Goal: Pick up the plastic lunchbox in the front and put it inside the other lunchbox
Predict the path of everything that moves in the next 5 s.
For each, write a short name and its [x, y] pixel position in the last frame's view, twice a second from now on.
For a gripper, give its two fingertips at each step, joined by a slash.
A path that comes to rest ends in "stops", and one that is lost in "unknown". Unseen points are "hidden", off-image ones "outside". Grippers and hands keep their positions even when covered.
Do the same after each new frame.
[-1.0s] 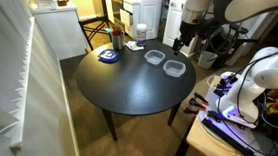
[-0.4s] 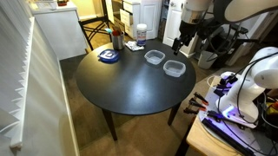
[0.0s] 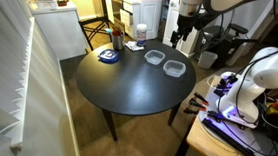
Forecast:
clear plastic lunchbox: [155, 57] [155, 57] [155, 57] [155, 57] [155, 57] [155, 57] [155, 57] [156, 55] [155, 55] [151, 55] [149, 56]
gripper: [184, 40]/[174, 47] [180, 41]/[171, 45] [177, 39]/[168, 43] [173, 43]/[162, 45] [164, 51]/[153, 50] [162, 58]/[153, 55] [161, 59]/[154, 56] [160, 62]/[154, 58] [157, 62]/[152, 58] [155, 61]/[152, 59] [150, 55]/[149, 55]

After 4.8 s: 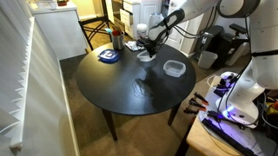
clear plastic lunchbox: [146, 55] [153, 58] [160, 60] [170, 62] [184, 63] [182, 59] [173, 59] [171, 61] [172, 63] [173, 65] [173, 68]
gripper: [151, 58]/[150, 57] [150, 54]/[150, 53] [160, 59]/[159, 58] [180, 62]/[179, 62] [191, 61]/[191, 61] [192, 59]/[191, 59] [176, 58]/[175, 58] [177, 60]/[176, 60] [179, 60]/[178, 60] [179, 60]/[178, 60] [182, 60]/[176, 59]

